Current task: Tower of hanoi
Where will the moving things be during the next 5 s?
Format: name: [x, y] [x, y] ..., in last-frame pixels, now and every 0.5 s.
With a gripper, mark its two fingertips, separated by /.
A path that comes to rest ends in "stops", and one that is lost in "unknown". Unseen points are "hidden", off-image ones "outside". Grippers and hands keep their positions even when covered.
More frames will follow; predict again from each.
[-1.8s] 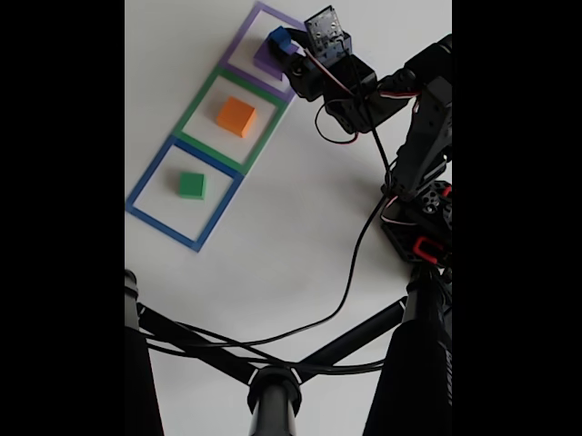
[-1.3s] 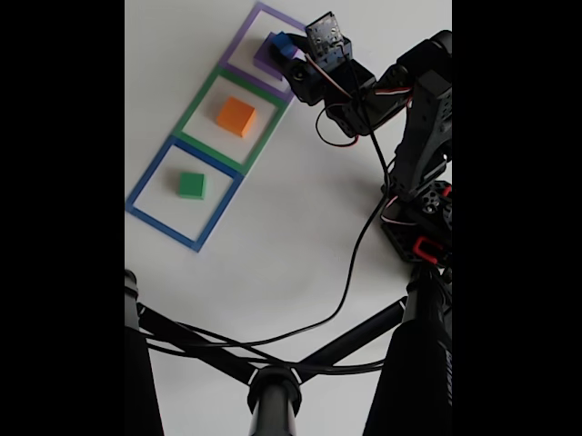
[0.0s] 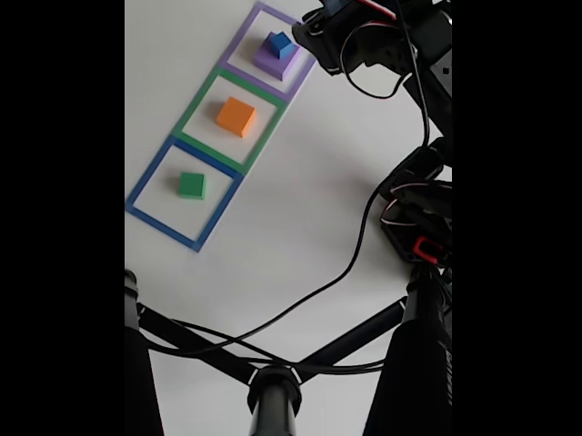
green cube: [192, 185] [192, 185] [192, 185] [192, 185] [192, 185] [192, 185] [192, 185] [192, 186] [192, 187] [188, 185] [175, 178]
black robot gripper: [293, 28]/[303, 17] [313, 62]/[319, 50] [270, 120]/[278, 90] [223, 179]/[232, 132] [203, 199]/[213, 147] [194, 205]/[203, 154] [188, 213]/[195, 163] [184, 216]/[189, 170] [183, 207]/[188, 172] [177, 200]/[182, 170] [163, 194]/[168, 161]

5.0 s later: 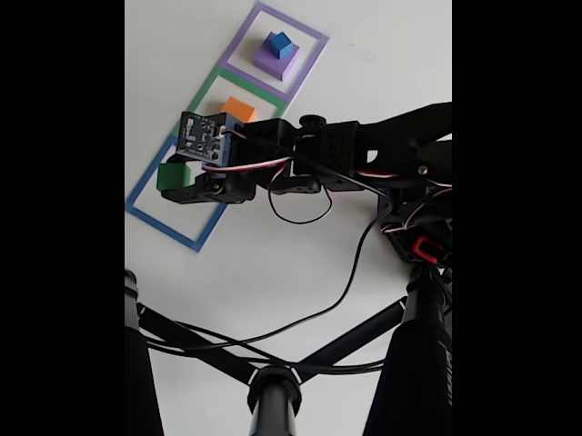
green cube: [174, 177] [218, 96] [252, 56] [256, 68] [242, 91] [236, 101] [237, 104] [237, 108] stops
black robot gripper: [162, 193]/[167, 161] [204, 117]/[218, 76] [236, 76]/[258, 38] [240, 82]/[261, 52] [227, 101]/[245, 77] [220, 110]/[238, 86] [221, 113]/[238, 89] [221, 117]/[238, 92] [215, 124]/[234, 93] [211, 94]/[226, 71] [260, 58]/[273, 42]

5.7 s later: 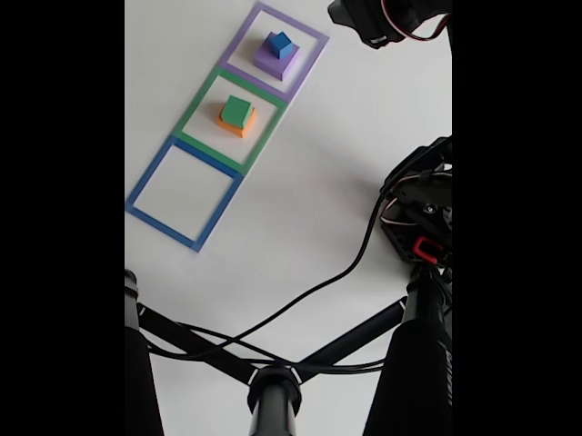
small blue cube: [281, 45] [281, 45] [281, 45] [281, 45] [281, 45] [281, 45] [282, 45] [284, 42] [279, 36] [274, 20] [286, 28]
black robot gripper: [328, 9]/[338, 2] [296, 38]/[322, 22] [283, 44]/[312, 24] [270, 49]/[302, 26] [259, 54]/[294, 28] [257, 56]/[292, 32] [264, 53]/[293, 34] [273, 47]/[291, 33] [267, 41]/[286, 28] [261, 28]/[283, 13] [276, 45]/[293, 23]

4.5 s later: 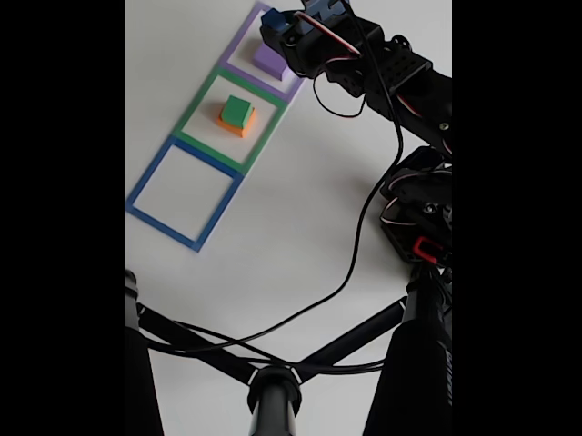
small blue cube: [274, 20] [286, 28] [271, 56] [255, 84] [246, 94] [238, 99] [234, 103] stops
black robot gripper: [261, 28]/[283, 13] [276, 45]/[293, 23] [260, 71]/[277, 48] [244, 97]/[261, 74] [234, 104]/[251, 83] [226, 108]/[242, 87] [221, 111]/[236, 91] [222, 112]/[237, 92] [219, 121]/[238, 92] [208, 101]/[227, 72] [242, 62]/[253, 45]

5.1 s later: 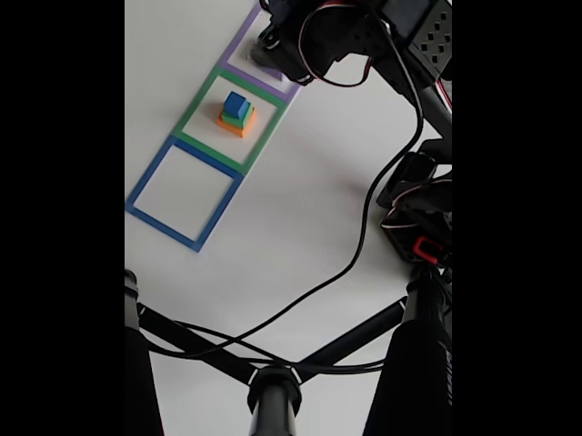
black robot gripper: [251, 54]/[260, 40] [303, 25]/[316, 12] [342, 19]/[376, 4] [299, 42]/[349, 21] [286, 54]/[336, 26] [273, 67]/[324, 31] [262, 78]/[314, 36] [260, 79]/[309, 40] [257, 81]/[304, 43] [256, 79]/[300, 46] [263, 69]/[300, 47]

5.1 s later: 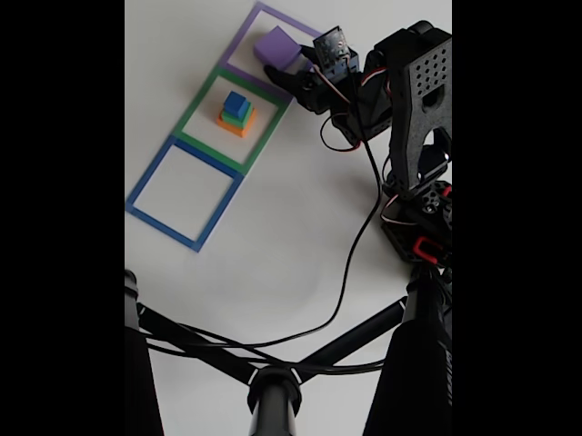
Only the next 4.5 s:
large purple cube: [277, 49] [277, 45] [272, 34] hidden [273, 24] [234, 96] [200, 155] [187, 184] [185, 188] [183, 189]
black robot gripper: [265, 67]/[300, 47] [264, 63]/[299, 43] [261, 35]/[298, 20] [266, 18]/[305, 0] [265, 55]/[306, 9] [233, 128]/[260, 63] [205, 183]/[219, 124] [192, 206]/[202, 160] [188, 209]/[197, 165] [186, 211]/[193, 168]

